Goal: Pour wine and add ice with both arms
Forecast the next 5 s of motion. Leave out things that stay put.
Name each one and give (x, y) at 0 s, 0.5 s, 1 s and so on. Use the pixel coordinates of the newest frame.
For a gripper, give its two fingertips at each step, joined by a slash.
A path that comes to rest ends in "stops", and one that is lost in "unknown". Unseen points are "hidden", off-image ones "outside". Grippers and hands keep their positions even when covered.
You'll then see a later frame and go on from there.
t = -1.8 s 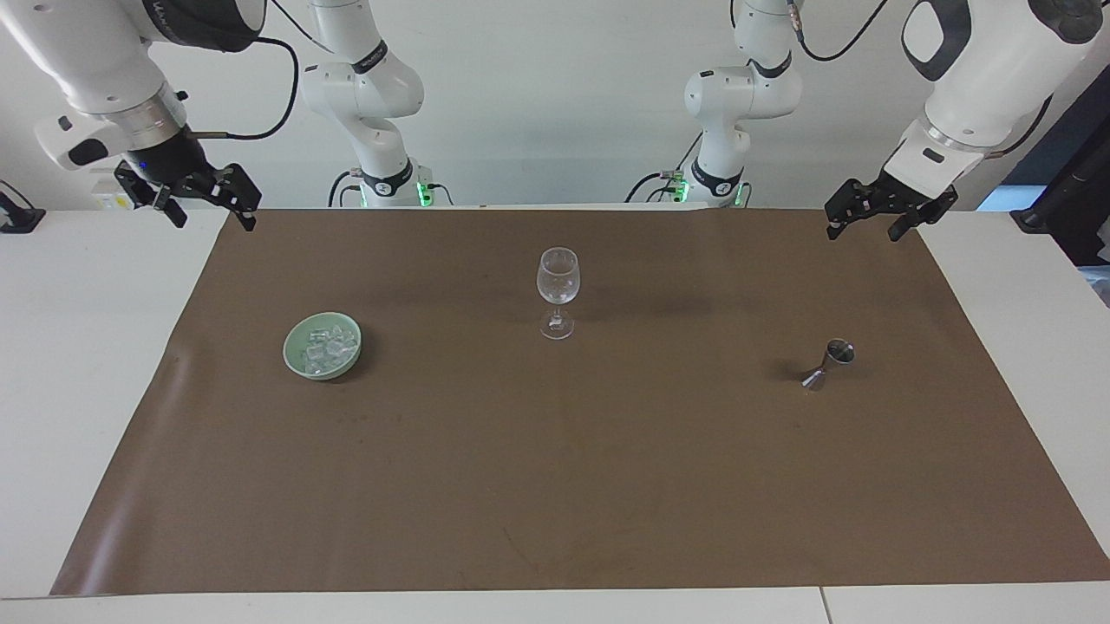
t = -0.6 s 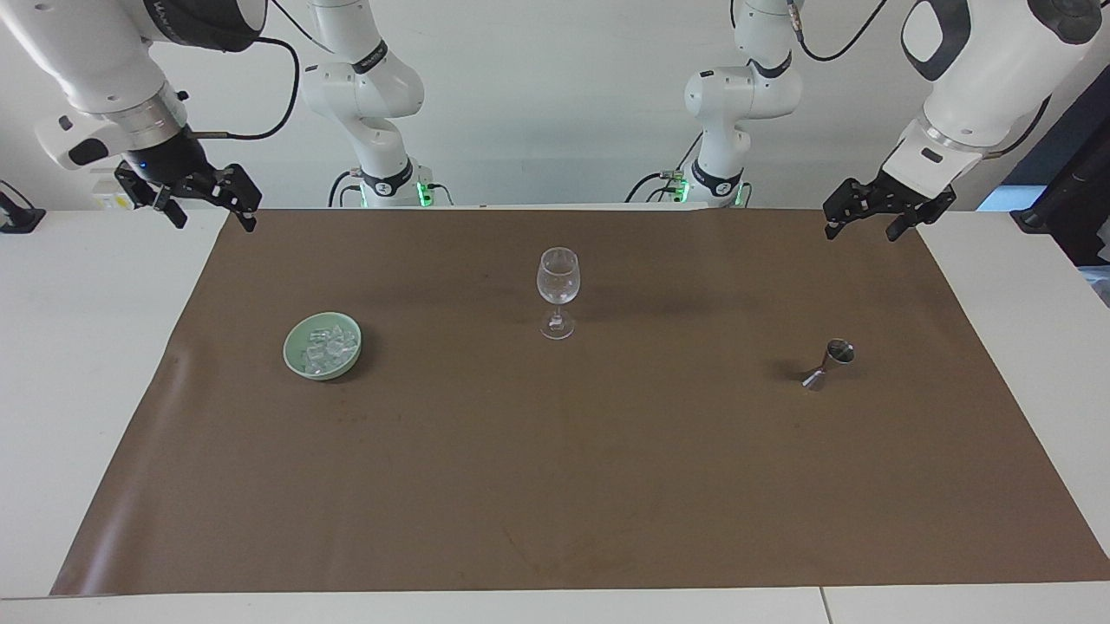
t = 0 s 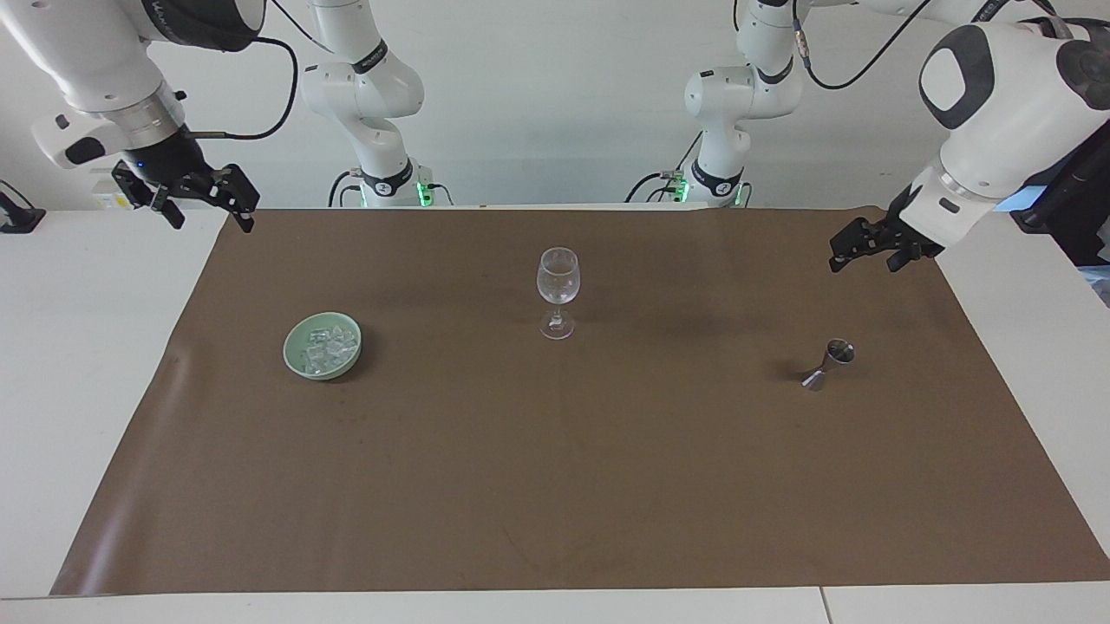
robot's left gripper: (837, 266)/(891, 265) (855, 328)/(885, 304) (881, 379)/(884, 338) (913, 401)/(900, 358) (892, 387)/(873, 345) (876, 378)/(848, 338) (865, 380)/(830, 343) (851, 385)/(815, 349) (845, 388)/(808, 353) (834, 384)/(812, 363) (835, 376)/(825, 367)
robot's right gripper: (181, 224)/(246, 227) (184, 225)/(249, 228) (221, 261)/(280, 260) (244, 299)/(300, 292) (261, 335)/(314, 327) (288, 344)/(341, 326) (300, 347)/(346, 319) (305, 348)/(346, 321) (314, 357)/(347, 336) (320, 359)/(351, 338) (323, 361)/(350, 343)

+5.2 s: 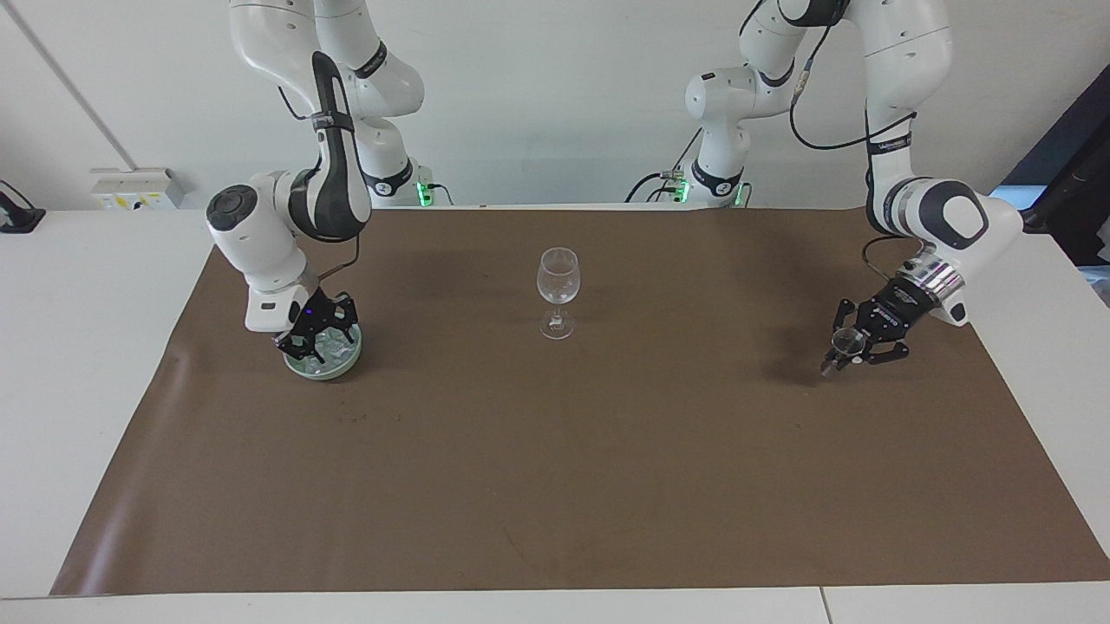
metal jigger: (839, 352) (817, 310) (740, 271) (644, 256) (618, 255) (603, 253) stops
robot's left gripper: (840, 368)/(831, 360) (818, 326)/(808, 317) (737, 284)/(729, 274) (635, 273)/(629, 263) (615, 272)/(612, 263) (601, 269)/(599, 261) (594, 277)/(593, 269) (592, 274)/(594, 267) stops

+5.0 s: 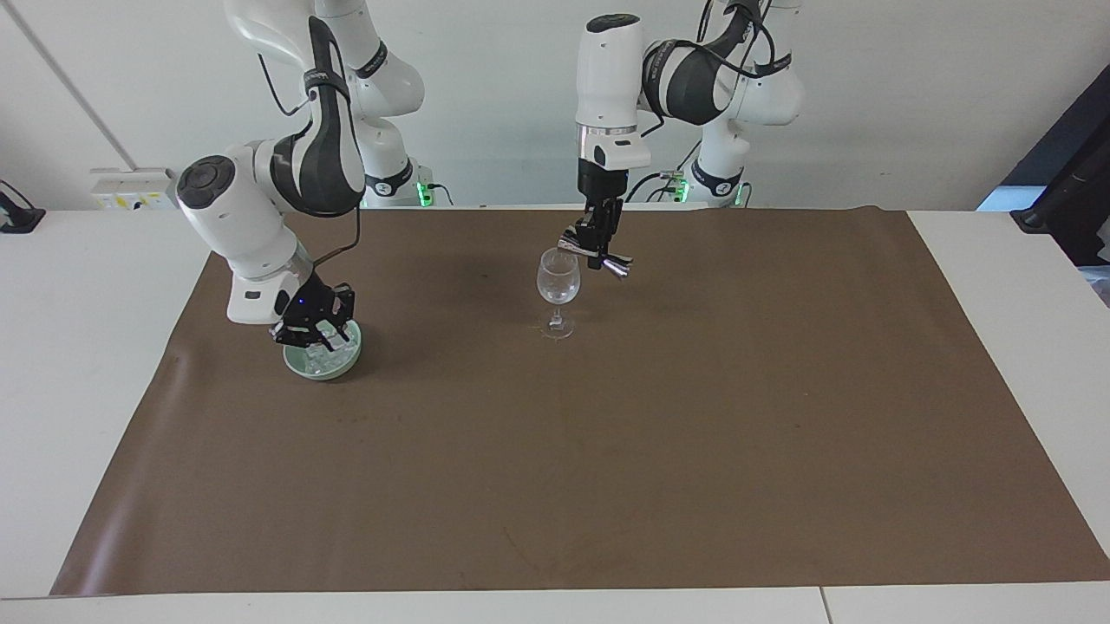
metal jigger: (595, 253) (593, 252) (598, 253) (624, 265) (688, 294) (757, 331) (801, 359) (832, 365) (831, 360) stops
clear ice cube: (331, 335) (326, 312) (320, 276) (334, 244) (414, 226) (503, 217) (548, 249) (559, 248) (558, 259) (557, 282) (558, 288)
robot's left gripper: (596, 269)/(600, 264) (594, 266)/(600, 262) (595, 266)/(600, 262) (617, 279)/(618, 272) (689, 310)/(686, 301) (753, 348)/(747, 339) (799, 375)/(792, 366) (834, 381)/(826, 372) (826, 375)/(818, 367) (821, 372)/(811, 362) (841, 371)/(806, 337)
robot's right gripper: (332, 348)/(344, 340) (325, 325)/(338, 317) (319, 288)/(332, 281) (332, 256)/(347, 249) (410, 233)/(425, 230) (502, 222)/(517, 220) (553, 264)/(567, 263) (555, 261)/(569, 259) (553, 259)/(567, 258) (549, 258)/(572, 255) (521, 259)/(548, 258)

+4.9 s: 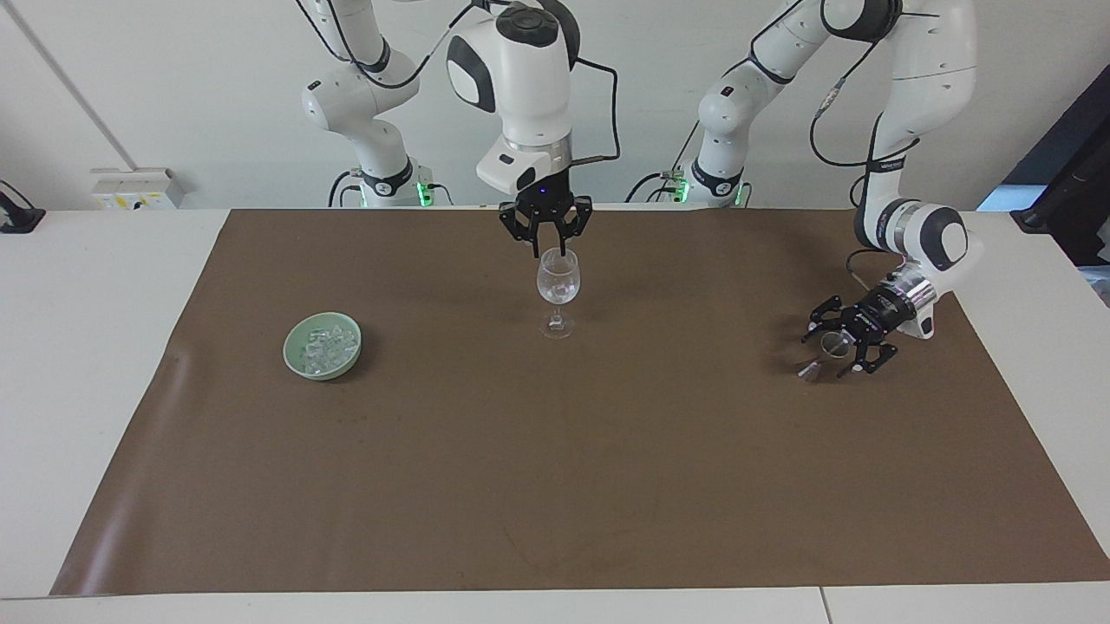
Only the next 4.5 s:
robot's left gripper: (839, 374)/(807, 344) (842, 358)/(818, 324) (871, 363)/(870, 330) (931, 357)/(938, 324) (857, 319)/(898, 302) (839, 278)/(893, 272) (835, 242)/(891, 239) (831, 229)/(887, 227) (834, 232)/(892, 233) (836, 232)/(894, 234)
robot's right gripper: (537, 255)/(561, 254) (392, 265)/(447, 267) (258, 261)/(318, 266) (211, 233)/(272, 235) (190, 231)/(252, 228) (193, 228)/(254, 227) stops

